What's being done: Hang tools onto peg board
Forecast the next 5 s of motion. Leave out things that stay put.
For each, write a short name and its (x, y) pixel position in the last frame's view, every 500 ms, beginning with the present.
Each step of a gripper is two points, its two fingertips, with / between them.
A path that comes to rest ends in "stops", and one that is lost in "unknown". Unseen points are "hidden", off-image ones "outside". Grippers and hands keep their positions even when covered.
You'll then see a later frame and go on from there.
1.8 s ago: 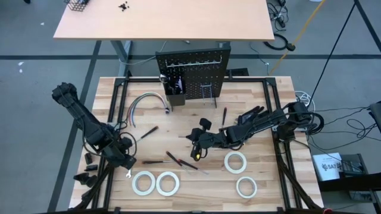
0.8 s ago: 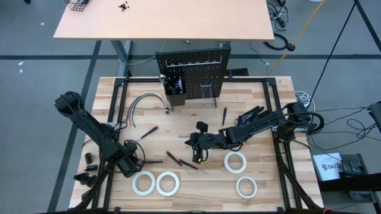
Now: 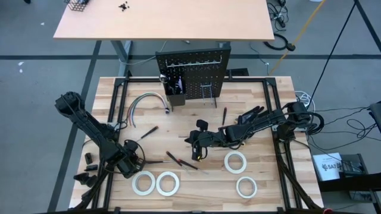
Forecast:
silver wrench: hidden hidden hidden hidden hidden hidden (176, 132) (178, 134) (179, 136) (180, 137) (183, 138)
robot's left gripper: (135, 159)/(136, 160) (138, 158)/(139, 159) (144, 155)/(144, 156) (148, 150)/(148, 151) (154, 145)/(154, 145) (164, 134)/(164, 134) (174, 128)/(174, 128) (178, 128)/(178, 128) (180, 132)/(180, 132) (179, 135)/(179, 135) (172, 130)/(173, 134)
robot's right gripper: (185, 141)/(185, 141) (185, 138)/(185, 138) (184, 137)/(184, 137) (183, 138)/(183, 138) (180, 140)/(180, 140) (180, 141)/(180, 140) (177, 140)/(178, 134) (174, 140)/(174, 134) (174, 138)/(174, 137) (174, 140)/(174, 140) (178, 140)/(178, 139)

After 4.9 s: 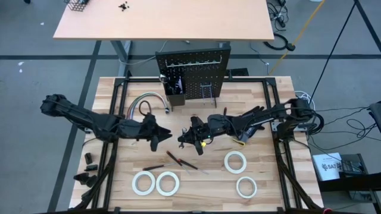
silver wrench: (183, 138) (183, 137) (183, 137) (183, 136) (181, 134) (173, 133) (172, 133) (178, 132) (182, 132) stops
robot's left gripper: (171, 131)/(172, 135) (179, 128)/(181, 133) (186, 129)/(187, 135) (189, 129)/(189, 132) (188, 129)/(189, 130) (175, 122)/(175, 123) (177, 128)/(177, 128) (184, 124)/(184, 124) (188, 125)/(188, 125) stops
robot's right gripper: (178, 140)/(178, 140) (178, 139)/(178, 139) (178, 139)/(178, 139) (179, 139)/(179, 139) (179, 141)/(178, 137) (181, 141)/(180, 131) stops

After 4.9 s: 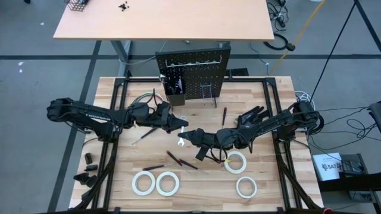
silver wrench: (182, 131) (187, 129) (191, 126) (188, 126) (184, 126) (184, 127) (183, 128) (183, 127) (181, 122) (170, 99) (164, 85)
robot's left gripper: (188, 124)/(188, 123) (184, 115)/(183, 115) (173, 118)/(171, 123) (181, 127)/(179, 132) (185, 127)/(184, 132) (188, 127)/(186, 133) (188, 127)/(187, 131) (187, 130)/(187, 130) (187, 126)/(187, 127) (174, 100)/(174, 101) (169, 83)/(169, 83)
robot's right gripper: (178, 135)/(178, 135) (182, 125)/(182, 125) (190, 123)/(190, 123) (184, 127)/(184, 127) (182, 125)/(182, 124) (180, 126)/(180, 126) (180, 126)/(180, 125) (180, 126)/(180, 125) (182, 126)/(183, 117) (190, 118)/(192, 108) (190, 114)/(192, 105)

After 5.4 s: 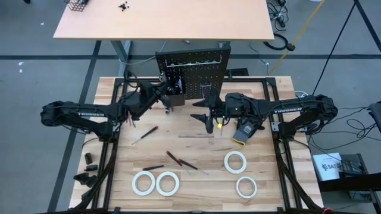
robot's left gripper: (169, 81)/(169, 81) (169, 81)/(169, 81) (169, 81)/(170, 82) (168, 80)/(171, 83) (166, 81)/(169, 83) (174, 113)/(175, 118) (169, 130)/(169, 135) (169, 133)/(170, 138) stops
robot's right gripper: (191, 115)/(193, 106) (191, 115)/(193, 106) (191, 115)/(193, 106) (190, 115)/(193, 106) (191, 118)/(192, 108) (191, 124)/(192, 114) (190, 134)/(192, 125) (215, 138)/(219, 131) (220, 124)/(227, 120) (222, 119)/(229, 117) (220, 118)/(228, 116)

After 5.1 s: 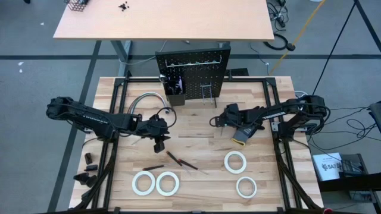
black screwdriver with red cap: (223, 121) (223, 122) (221, 124) (203, 134) (191, 133) (186, 127) (184, 126) (184, 127) (184, 127) (183, 126) (179, 114)
robot's left gripper: (169, 133)/(170, 138) (169, 133)/(170, 137) (173, 138)/(173, 142) (176, 132)/(176, 137) (175, 126)/(175, 128) (176, 124)/(175, 127) (177, 122)/(177, 127) (177, 118)/(176, 122) (177, 116)/(176, 120) (177, 117)/(177, 119) (175, 107)/(175, 108)
robot's right gripper: (221, 118)/(229, 116) (223, 119)/(228, 119) (221, 123)/(221, 123) (202, 135)/(202, 135) (191, 134)/(192, 133) (184, 126)/(185, 125) (182, 126)/(183, 125) (181, 127)/(181, 126) (181, 127)/(181, 126) (181, 126)/(181, 123) (191, 117)/(194, 111)

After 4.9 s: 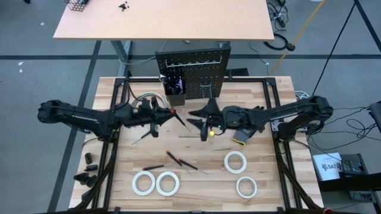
black screwdriver with red cap: (181, 121) (173, 84) (190, 80) (201, 76) (211, 71) (214, 69) (213, 64) (213, 64) (214, 68) stops
robot's left gripper: (176, 111)/(176, 113) (168, 73)/(169, 75) (188, 70)/(189, 72) (211, 60)/(212, 62) (215, 60)/(216, 62) (216, 58)/(217, 60) (214, 53)/(214, 54) (214, 53)/(214, 55) (214, 53)/(216, 57) (202, 52)/(204, 56) (171, 106)/(171, 111)
robot's right gripper: (186, 119)/(188, 114) (201, 108)/(205, 103) (209, 108)/(213, 103) (223, 104)/(227, 99) (225, 104)/(229, 100) (225, 106)/(229, 101) (225, 106)/(229, 101) (225, 106)/(229, 101) (225, 106)/(229, 101) (224, 107)/(228, 102) (207, 123)/(208, 116)

